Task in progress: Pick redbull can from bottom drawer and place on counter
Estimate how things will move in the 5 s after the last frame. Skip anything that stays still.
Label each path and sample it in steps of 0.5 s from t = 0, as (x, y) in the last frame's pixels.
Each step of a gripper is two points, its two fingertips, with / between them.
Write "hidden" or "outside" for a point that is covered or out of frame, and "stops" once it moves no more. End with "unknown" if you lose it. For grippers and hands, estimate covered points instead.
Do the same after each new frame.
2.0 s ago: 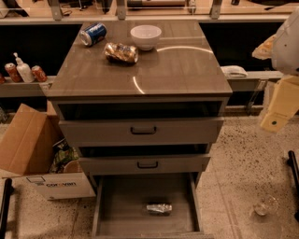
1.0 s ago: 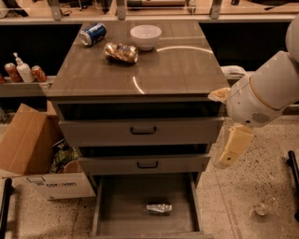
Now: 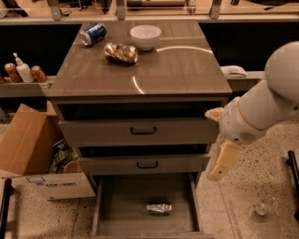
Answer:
robot gripper with yellow fingers: (205, 114)/(212, 178) (199, 139)/(206, 199) (195, 155)/(200, 211) (191, 165)/(195, 218) (190, 175)/(193, 223) (186, 182)/(190, 227) (181, 187)/(184, 229) (181, 187)/(182, 227) (177, 185)/(177, 223) (171, 184)/(172, 221) (167, 184)/(168, 220)

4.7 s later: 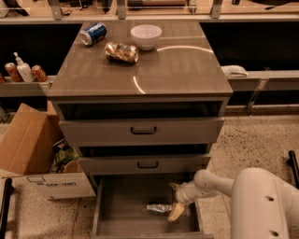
silver redbull can: (159, 208) (159, 208) (159, 208) (159, 208) (158, 207) (157, 208) (158, 208) (164, 200) (175, 191) (180, 184) (180, 183)
robot gripper with yellow fingers: (170, 184)/(170, 220) (166, 185)/(166, 221) (162, 186)/(163, 222) (158, 193)/(159, 217) (154, 200)/(155, 212) (153, 200)/(154, 213) (154, 200)/(155, 213) (161, 193)/(161, 208) (171, 183)/(172, 199) (175, 176)/(177, 192) (176, 175)/(178, 191)

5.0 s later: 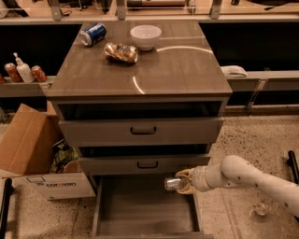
silver redbull can: (180, 183) (182, 179) (183, 174) (184, 158) (186, 142) (186, 130) (185, 124) (182, 104) (180, 84) (177, 74) (178, 67)
robot gripper with yellow fingers: (176, 175)/(178, 191) (178, 170)/(180, 187) (179, 164)/(182, 183) (180, 148)/(183, 167) (180, 131)/(184, 152) (180, 119)/(184, 141) (179, 113)/(182, 135) (176, 92)/(178, 116) (175, 72)/(176, 97) (173, 61)/(173, 85) (175, 55)/(172, 77)

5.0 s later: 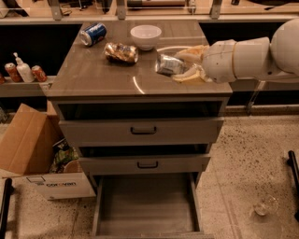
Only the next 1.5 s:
silver redbull can: (178, 67) (182, 65) (186, 64) (186, 67)
robot gripper with yellow fingers: (175, 55)/(172, 77) (179, 53)/(175, 73) (185, 52)/(179, 70) (186, 46)/(177, 71)

